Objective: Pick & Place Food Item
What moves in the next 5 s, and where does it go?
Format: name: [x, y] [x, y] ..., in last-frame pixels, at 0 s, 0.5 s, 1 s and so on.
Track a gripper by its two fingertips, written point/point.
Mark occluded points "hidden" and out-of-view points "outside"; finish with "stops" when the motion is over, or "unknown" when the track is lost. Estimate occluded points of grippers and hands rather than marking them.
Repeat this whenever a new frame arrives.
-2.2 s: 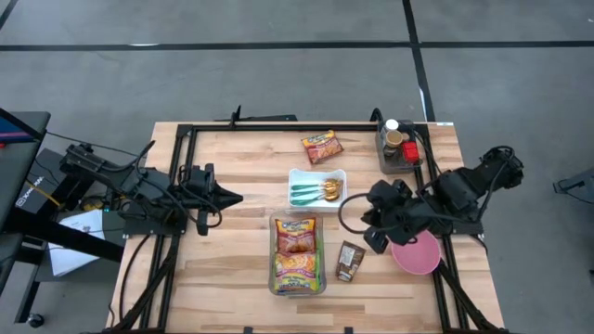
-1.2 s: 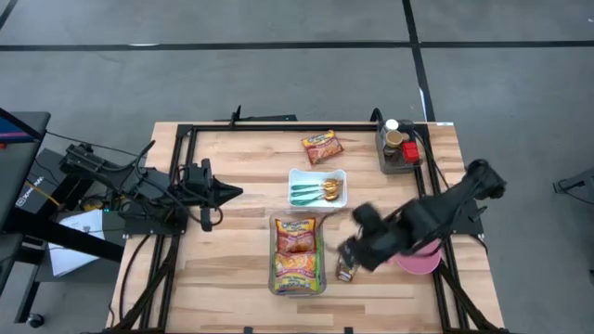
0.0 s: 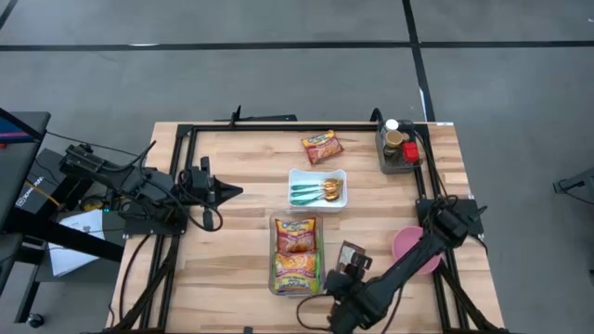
brown and orange seasoning pouch: [350, 261] [350, 261] [349, 261] [347, 266] [344, 241] [341, 193] [338, 174] [326, 165] [314, 158] [310, 155] [304, 157]
robot's left gripper: [243, 190]/[243, 190] [243, 190]/[243, 190] [243, 191]/[243, 191] [243, 191]/[243, 191] [242, 194]/[243, 196] [243, 186]/[241, 197] [286, 179]/[280, 182] [315, 183]/[306, 178] [316, 164]/[305, 159] [312, 160]/[310, 160] [302, 160]/[301, 160]
robot's right gripper: [341, 285]/[345, 274] [342, 280]/[347, 270] [343, 280]/[347, 272] [347, 281]/[347, 281] [349, 270]/[349, 270] [349, 205]/[349, 205] [344, 181]/[344, 181] [333, 170]/[333, 170] [319, 168]/[319, 168] [316, 165]/[316, 165] [315, 175]/[320, 171]

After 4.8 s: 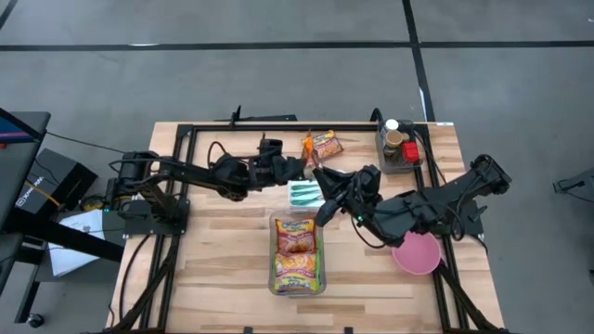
brown and orange seasoning pouch: [309, 156] [296, 158] [285, 174] [282, 192] [282, 194] [282, 193] [282, 193] [283, 190] [303, 175] [354, 153] [373, 154]
robot's left gripper: [309, 162]/[308, 162] [297, 153]/[297, 154] [278, 188]/[278, 189] [280, 197]/[280, 198] [282, 196]/[282, 197] [281, 196]/[281, 197] [281, 196]/[281, 197] [281, 194]/[282, 198] [260, 182]/[264, 201] [243, 180]/[248, 193] [245, 188]/[246, 190]
robot's right gripper: [315, 169]/[319, 167] [310, 200]/[319, 191] [317, 209]/[326, 195] [308, 188]/[314, 174] [288, 189]/[293, 174] [277, 192]/[281, 177] [281, 188]/[283, 181] [280, 181]/[280, 181] [301, 168]/[301, 168] [350, 147]/[350, 147] [374, 146]/[374, 146]

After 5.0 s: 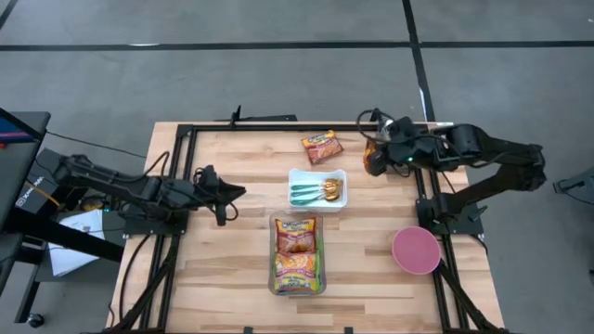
brown and orange seasoning pouch: [373, 154] [385, 147] [393, 147] [399, 148] [403, 152] [405, 154] [403, 153] [402, 153] stops
robot's right gripper: [374, 146]/[374, 146] [387, 136]/[387, 136] [399, 145]/[399, 145] [404, 147]/[404, 147] [407, 147]/[407, 147] [413, 143]/[413, 143] [409, 143]/[409, 143] [413, 148]/[413, 148] [418, 147]/[418, 147] [409, 151]/[409, 151] [405, 152]/[405, 152]

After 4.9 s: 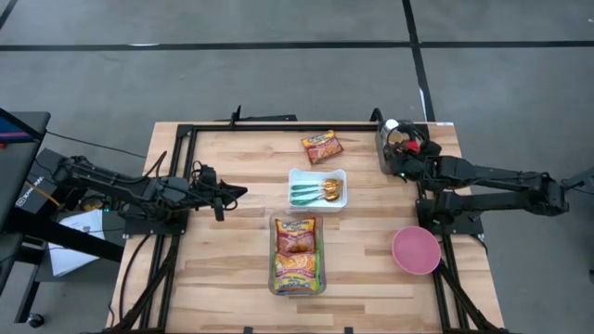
robot's right gripper: [405, 152]/[405, 152] [401, 152]/[401, 152] [400, 152]/[400, 152] [409, 153]/[409, 153] [402, 151]/[402, 151] [405, 148]/[405, 148] [403, 151]/[403, 151] [401, 152]/[402, 152] [402, 145]/[409, 146] [403, 131]/[407, 130] [399, 163]/[399, 159]

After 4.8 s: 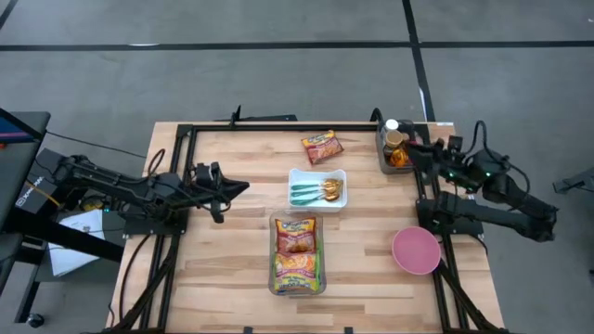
robot's left gripper: [250, 184]/[250, 184] [249, 181]/[249, 182] [248, 178]/[248, 179] [244, 127]/[251, 136] [230, 106]/[238, 116] [231, 108]/[239, 117] [231, 110]/[238, 119] [234, 116]/[242, 125] [235, 145]/[242, 153] [238, 150]/[246, 155] [239, 151]/[246, 156]
robot's right gripper: [402, 146]/[404, 142] [398, 169]/[397, 165] [398, 167]/[398, 164] [399, 162]/[400, 159] [399, 144]/[398, 141] [364, 114]/[367, 111] [336, 86]/[342, 85] [326, 110]/[333, 109] [315, 117]/[328, 115] [312, 122]/[324, 121] [317, 136]/[328, 133]

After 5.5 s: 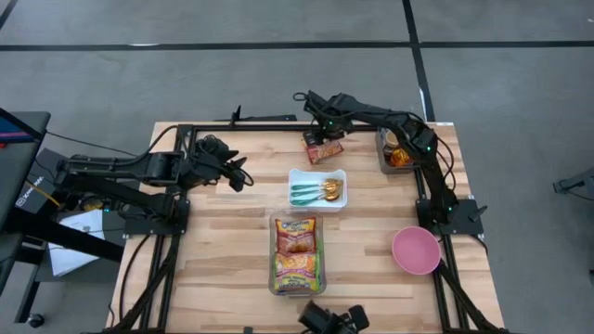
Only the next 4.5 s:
red instant ramen packet: [322, 147] [323, 147] [323, 145] [324, 143] [322, 165] [313, 200] [303, 229] [296, 241] stops
robot's right gripper: [319, 144]/[329, 141] [323, 148]/[330, 146] [324, 145]/[324, 145] [328, 139]/[328, 139] [324, 159]/[324, 159] [318, 197]/[318, 197] [304, 221]/[304, 221] [300, 236]/[300, 236] stops

